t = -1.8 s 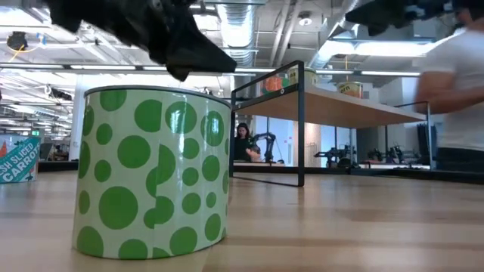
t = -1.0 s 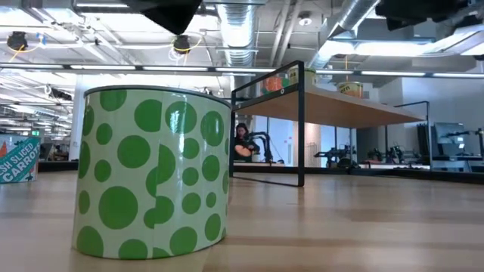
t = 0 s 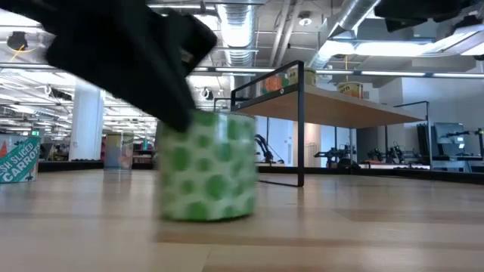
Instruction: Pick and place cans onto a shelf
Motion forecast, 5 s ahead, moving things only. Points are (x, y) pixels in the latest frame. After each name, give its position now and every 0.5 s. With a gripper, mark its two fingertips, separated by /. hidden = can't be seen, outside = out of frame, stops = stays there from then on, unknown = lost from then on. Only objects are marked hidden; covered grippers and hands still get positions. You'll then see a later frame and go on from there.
green polka-dot peas can: (206, 165) (246, 160) (286, 155) (297, 163) (295, 168) (332, 105) (360, 63) (359, 77) (355, 91) (354, 93) (354, 96)
robot's left gripper: (199, 127)/(197, 128) (300, 112)/(300, 112) (299, 123)/(299, 122) (300, 120)/(296, 116) (295, 67)/(288, 56) (274, 80)/(270, 72) (219, 48)/(214, 36) (219, 60)/(217, 50) (219, 61)/(217, 51) (218, 65)/(216, 56) (218, 66)/(216, 57)
robot's right gripper: (380, 11)/(378, 11) (395, 28)/(392, 29) (381, 62)/(368, 66) (379, 95)/(344, 97) (341, 141)/(313, 136) (344, 112)/(341, 112) (365, 14)/(364, 15) (347, 70)/(348, 70) (342, 82)/(343, 83) stops

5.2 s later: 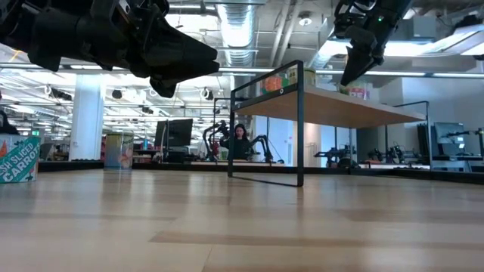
red and yellow corn can: hidden hidden hidden hidden hidden hidden (62, 87) (262, 101) (318, 122) (314, 138) (310, 144)
robot's left gripper: (218, 66)/(216, 56) (218, 67)/(214, 56) outside outside outside outside outside (270, 45)/(270, 45) (314, 69)/(314, 69) (314, 83)/(314, 83) (323, 69)/(325, 66)
robot's right gripper: (341, 83)/(343, 84) (339, 63)/(341, 65) (355, 29)/(354, 29) (374, 4)/(374, 4) outside outside outside outside outside stops

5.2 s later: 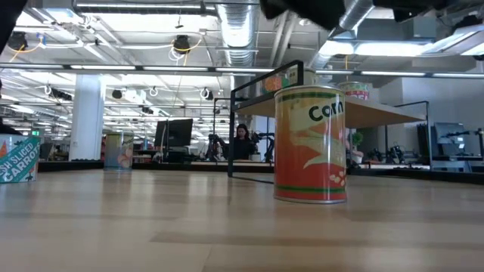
red and yellow corn can: (310, 144) (310, 144) (310, 144) (310, 144) (307, 144) (320, 123) (347, 92) (397, 56) (395, 70) (383, 84) (374, 96)
robot's left gripper: (334, 25)/(337, 17) (309, 33)/(309, 32) outside (222, 37)/(222, 37) (220, 44)/(220, 44) stops
robot's right gripper: (378, 0)/(377, 1) outside (373, 11)/(372, 12) (361, 46)/(346, 49) (348, 104)/(330, 99) (327, 103)/(326, 102) (370, 31)/(370, 31) (400, 27)/(400, 27) (384, 46)/(384, 46) (374, 69)/(374, 69) (367, 77)/(367, 77)

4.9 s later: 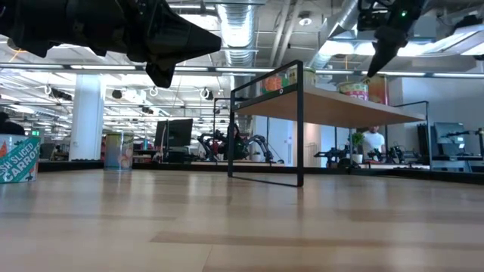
blue and yellow peaches can: (119, 152) (119, 152) (119, 152) (119, 152) (119, 152) (119, 152) (135, 142) (155, 129) (213, 120) (278, 137) (287, 147)
robot's left gripper: (220, 44)/(220, 44) (220, 44)/(220, 44) (238, 45)/(238, 45) (177, 96)/(177, 96) (136, 123)/(138, 125) (123, 133)/(127, 137) (126, 136)/(126, 136) (154, 103)/(154, 103) (192, 71)/(192, 71) (288, 97)/(288, 97) (294, 68)/(295, 67)
robot's right gripper: (368, 77)/(368, 77) (366, 72)/(368, 72) (366, 31)/(366, 32) (365, 30)/(365, 30) (376, 4)/(376, 4) (371, 7)/(370, 7) (371, 7)/(370, 7) (371, 7)/(370, 7) (371, 6)/(371, 6) (372, 10)/(372, 10) (375, 9)/(373, 10)

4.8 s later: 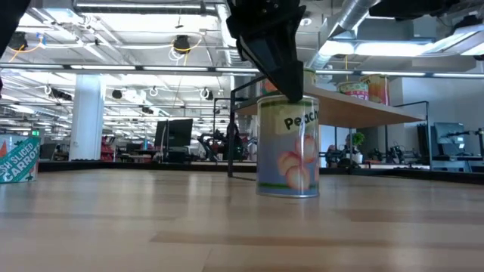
blue and yellow peaches can: (288, 147) (287, 147) (287, 147) (287, 147) (285, 147) (330, 81) (352, 48) (341, 64) (332, 77) (332, 81) (331, 82)
robot's left gripper: (295, 102)/(295, 102) (281, 40)/(281, 39) (234, 31)/(234, 30) (222, 40)/(222, 40) (225, 48)/(225, 48) stops
robot's right gripper: (373, 11)/(373, 11) (375, 13)/(374, 14) (360, 43)/(354, 45) (340, 57)/(320, 59) (309, 111)/(298, 106) (323, 92)/(322, 92) outside (327, 43)/(327, 43) (325, 54)/(325, 54) (324, 58)/(324, 58) (323, 29)/(322, 30)

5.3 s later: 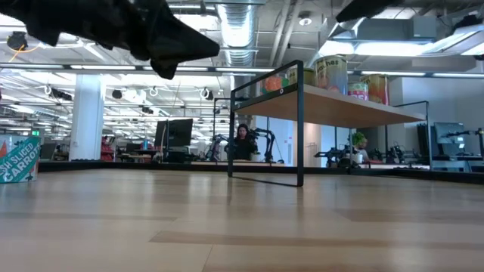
white and teal carrots can: (13, 159) (13, 159) (13, 159) (51, 144) (114, 118) (176, 124) (238, 138) (299, 152) (316, 158) (332, 164) (346, 168)
robot's left gripper: (219, 49)/(219, 49) (167, 40)/(167, 38) (34, 101)/(33, 103) (11, 145)/(8, 151) (82, 111)/(82, 111) (206, 24)/(206, 24) (220, 106)/(220, 106) (293, 129)/(293, 129) (327, 131)/(329, 131) (332, 78)/(334, 74) (339, 37)/(339, 37)
robot's right gripper: (339, 19)/(339, 19) (376, 7)/(375, 7) outside outside outside outside (396, 13)/(396, 13) (406, 20)/(406, 20) (415, 37)/(415, 38) (408, 42)/(408, 42) (397, 49)/(397, 50)

